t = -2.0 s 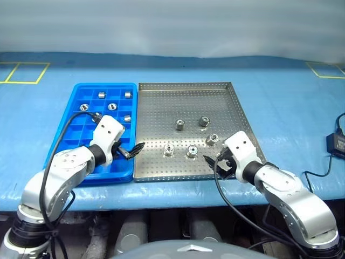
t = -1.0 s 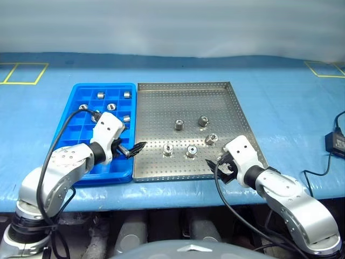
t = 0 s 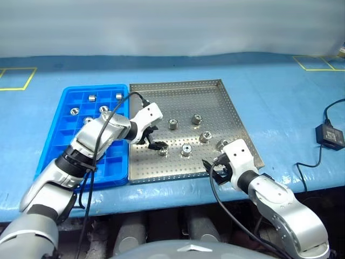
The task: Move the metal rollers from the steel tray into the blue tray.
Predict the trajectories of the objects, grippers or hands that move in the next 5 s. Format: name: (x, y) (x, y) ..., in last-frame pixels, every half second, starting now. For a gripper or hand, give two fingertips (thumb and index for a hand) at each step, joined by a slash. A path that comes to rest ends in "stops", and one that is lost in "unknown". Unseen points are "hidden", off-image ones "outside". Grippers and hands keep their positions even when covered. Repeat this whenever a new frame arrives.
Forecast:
metal roller: (163, 150) (163, 150) (156, 124) hidden hidden hidden (66, 137) (62, 140) (63, 139) (65, 138) (77, 131)
metal roller: (173, 124) (173, 124) (173, 124) (177, 124) (183, 125) (182, 125) (173, 124) (171, 125) (171, 114) (138, 89) (106, 118)
metal roller: (187, 150) (187, 150) (187, 149) hidden hidden (194, 151) (187, 149) (185, 149) (185, 149) (187, 149) hidden
metal roller: (197, 119) (197, 119) (197, 119) (200, 120) (208, 121) (206, 121) (197, 119) (194, 118) (195, 118) (196, 119) (206, 121)
metal roller: (205, 137) (205, 137) (205, 136) (209, 137) (216, 139) hidden (205, 136) (203, 135) (204, 135) hidden (215, 139)
metal roller: (222, 145) (222, 145) hidden hidden (233, 149) (232, 148) hidden hidden hidden hidden (232, 148)
left gripper: (157, 128)/(168, 146) (161, 140)/(165, 152) (153, 119)/(160, 128) (108, 114)/(123, 118) (60, 128)/(82, 127) (73, 100)/(108, 98) (166, 101)/(188, 106) (166, 117)/(185, 121) (166, 111)/(179, 114) (132, 87)/(147, 88) (99, 117)/(112, 118)
right gripper: (202, 160)/(223, 148) (202, 158)/(223, 147) (195, 154)/(216, 142) (182, 153)/(201, 138) (168, 154)/(185, 136) (176, 154)/(195, 138) (188, 151)/(209, 139) (189, 151)/(210, 138) (186, 148)/(208, 135) (178, 149)/(198, 134) (158, 152)/(175, 132)

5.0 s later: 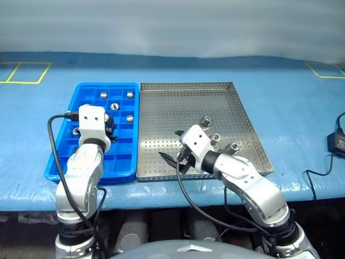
metal roller: (77, 131) (82, 128) (83, 128) (72, 134) (63, 139) (65, 138) (78, 131) (93, 123) (101, 120) (94, 122) (73, 133)
metal roller: (106, 118) hidden hidden hidden (79, 158) (80, 157) (90, 151) (104, 143) (111, 140) (103, 142) (86, 153)
metal roller: hidden hidden hidden hidden (186, 148) (172, 138) (153, 124) hidden hidden hidden (65, 172)
metal roller: (206, 121) (210, 122) (212, 122) (202, 120) (195, 118) (196, 119) (207, 121) (221, 126) (228, 128) (222, 126) (204, 120)
metal roller: (215, 139) (218, 140) (220, 141) (211, 137) (204, 135) (203, 135) hidden (228, 144) (234, 148) (229, 145) (212, 138)
metal roller: (232, 148) (236, 151) (237, 151) (228, 146) (221, 143) (223, 144) (234, 149) (246, 156) (253, 160) (246, 156) hidden
left gripper: (99, 117)/(112, 118) (81, 143)/(102, 142) (86, 117)/(122, 116) (144, 130)/(169, 139) (179, 141)/(197, 154) (167, 133)/(181, 137) (121, 126)/(137, 127) (79, 139)/(97, 138) (72, 145)/(91, 142) (71, 143)/(106, 139) (148, 115)/(178, 120)
right gripper: (158, 152)/(175, 132) (155, 154)/(171, 133) (164, 152)/(182, 134) (186, 153)/(207, 139) (198, 152)/(221, 141) (187, 149)/(209, 135) (161, 151)/(178, 132) (141, 158)/(154, 135) (142, 160)/(154, 138) (151, 156)/(166, 136) (184, 151)/(204, 137)

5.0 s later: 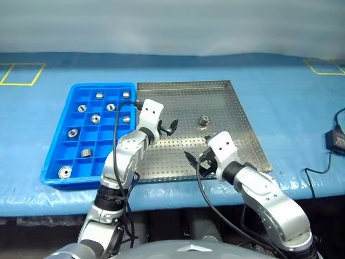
metal roller: (73, 133) (67, 137) (63, 140) (58, 143) (54, 146) (62, 141) (77, 132) (79, 130) (81, 129) (75, 133) (60, 142)
metal roller: (86, 153) (82, 156) (78, 159) (74, 162) (71, 165) hidden hidden hidden (93, 149) (88, 153) (76, 161)
metal roller: (65, 172) (60, 176) (56, 178) (52, 182) (49, 185) (56, 179) (68, 167) (70, 166) (72, 165) (67, 169) (54, 180)
metal roller: (204, 120) (199, 119) (194, 118) (191, 117) (189, 118) (163, 111) (123, 109) (112, 125) hidden (110, 132) (97, 137)
metal roller: (212, 138) (208, 137) (204, 135) (200, 134) (197, 133) (204, 135) (214, 139) (216, 139) (218, 140) hidden (202, 134)
metal roller: hidden hidden hidden hidden (214, 140) hidden (233, 148) (234, 149) (236, 149) (232, 147) (219, 142)
left gripper: (148, 115)/(178, 120) (167, 112)/(190, 118) (178, 111)/(197, 116) (185, 112)/(200, 117) (183, 113)/(194, 117) (157, 109)/(169, 111) (117, 108)/(130, 109) (105, 123)/(120, 123) (99, 122)/(133, 120) (158, 104)/(187, 109) (191, 124)/(209, 131)
right gripper: (184, 151)/(204, 137) (190, 151)/(212, 139) (189, 150)/(212, 138) (188, 149)/(211, 137) (188, 148)/(210, 137) (175, 147)/(195, 132) (155, 148)/(172, 129) (153, 152)/(170, 132) (155, 152)/(172, 133) (185, 149)/(206, 135) (198, 149)/(220, 138)

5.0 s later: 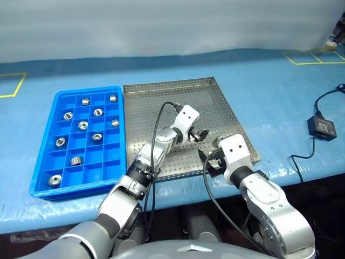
metal roller: (60, 142) (58, 144) (65, 139) (75, 133) (79, 131) (83, 129) (72, 136) (58, 144) (51, 149) (49, 151) (49, 151)
metal roller: (76, 161) (74, 162) (80, 158) (88, 152) (92, 150) (95, 148) (87, 155) (74, 163) (69, 168) stops
metal roller: (54, 180) (53, 182) (59, 176) (67, 169) (71, 166) (74, 163) (65, 172) (53, 183) (48, 189) (46, 191) (46, 191)
metal roller: (97, 137) (95, 138) (101, 135) (109, 131) hidden hidden hidden (93, 140) (89, 142) stops
metal roller: (202, 134) (201, 133) (171, 121) (138, 114) (133, 130) (129, 146) (122, 148) (111, 153) (107, 156) stops
metal roller: (219, 142) (217, 141) (223, 144) (231, 147) (234, 149) (237, 150) (229, 146) (218, 141) (211, 136) (206, 132) (206, 129)
left gripper: (191, 124)/(209, 131) (196, 130)/(209, 141) (165, 119)/(178, 126) (133, 113)/(146, 115) (120, 124)/(141, 127) (107, 134)/(136, 139) (149, 128)/(174, 136) (196, 131)/(212, 141) (203, 130)/(215, 142) (200, 128)/(210, 137) (200, 125)/(209, 132)
right gripper: (198, 149)/(220, 138) (196, 147)/(218, 136) (178, 146)/(199, 132) (158, 146)/(178, 129) (161, 147)/(180, 131) (163, 149)/(182, 133) (179, 151)/(200, 139) (197, 155)/(220, 146) (198, 152)/(220, 144) (193, 150)/(216, 143) (192, 150)/(214, 142)

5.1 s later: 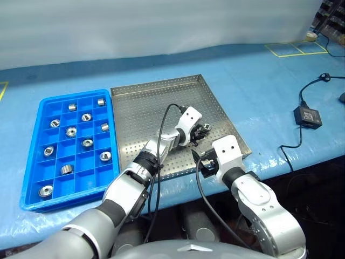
metal roller: (49, 151) (66, 140) (86, 128) (97, 123) (96, 123) (96, 123) (95, 124) (94, 124) (92, 125) stops
metal roller: (67, 169) hidden hidden (108, 143) (108, 143) (107, 143) (106, 144) hidden hidden hidden hidden
metal roller: (46, 191) (61, 178) (78, 162) (86, 156) (87, 156) (86, 156) (85, 157) (84, 157) (82, 159) stops
metal roller: (87, 143) (102, 136) (121, 129) (129, 126) (129, 126) (129, 126) (128, 126) hidden (125, 127) stops
metal roller: (106, 156) (118, 151) (134, 144) (141, 142) (141, 142) (140, 142) (139, 141) hidden (143, 107) hidden hidden
metal roller: (206, 128) (171, 121) (122, 121) (114, 140) (123, 151) (122, 158) (121, 158) (127, 140) (137, 115) (250, 119) hidden
left gripper: (200, 125)/(210, 131) (164, 119)/(176, 124) (114, 122)/(128, 123) (107, 142)/(120, 143) (115, 153)/(129, 154) (103, 149)/(134, 150) (101, 144)/(136, 144) (102, 143)/(138, 143) (102, 142)/(139, 142) (103, 140)/(139, 141) (103, 138)/(139, 139)
right gripper: (192, 149)/(214, 141) (175, 148)/(195, 135) (156, 147)/(172, 128) (148, 155)/(161, 133) (152, 157)/(165, 137) (153, 156)/(168, 135) (155, 155)/(169, 135) (155, 155)/(170, 135) stops
human hand on the left: outside outside outside outside (197, 108)/(192, 106) (143, 139)/(139, 134) (141, 146)/(134, 138) (128, 127)/(124, 124) (220, 120)/(217, 111) (291, 126)/(288, 122) (241, 115)/(233, 122)

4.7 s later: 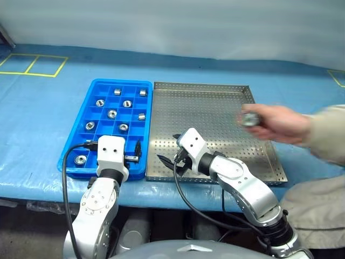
metal roller: (90, 126) (90, 126) (89, 126) (89, 126) (86, 127) (83, 129) (83, 129) (87, 127) (91, 124) stops
metal roller: (80, 160) (80, 160) (80, 160) (80, 160) (77, 162) (75, 163) (74, 164) (77, 161) (81, 158) stops
metal roller: hidden hidden (235, 145) (222, 150) hidden hidden (213, 147) hidden hidden hidden hidden
metal roller: (250, 119) hidden hidden hidden hidden (180, 141) (177, 139) (167, 120) (154, 116) (146, 129) (137, 142)
left gripper: (103, 139)/(139, 140) (103, 137)/(139, 138) (103, 136)/(139, 136) (104, 135)/(140, 136) (112, 130)/(147, 133) (128, 132)/(159, 139) (148, 146)/(172, 161) (122, 137)/(154, 145) (113, 133)/(142, 139) (120, 133)/(148, 139) (128, 133)/(155, 139)
right gripper: (157, 155)/(172, 135) (157, 154)/(172, 135) (157, 154)/(172, 135) (157, 154)/(173, 135) (168, 144)/(184, 133) (175, 138)/(188, 133) (171, 138)/(180, 132) (163, 124)/(171, 115) (157, 117)/(167, 107) (168, 118)/(180, 110) (179, 119)/(194, 113)
human hand on the left: (243, 108)/(239, 120) (240, 121)/(228, 124) (233, 145)/(227, 137) (255, 161)/(252, 153) outside outside outside outside outside outside outside

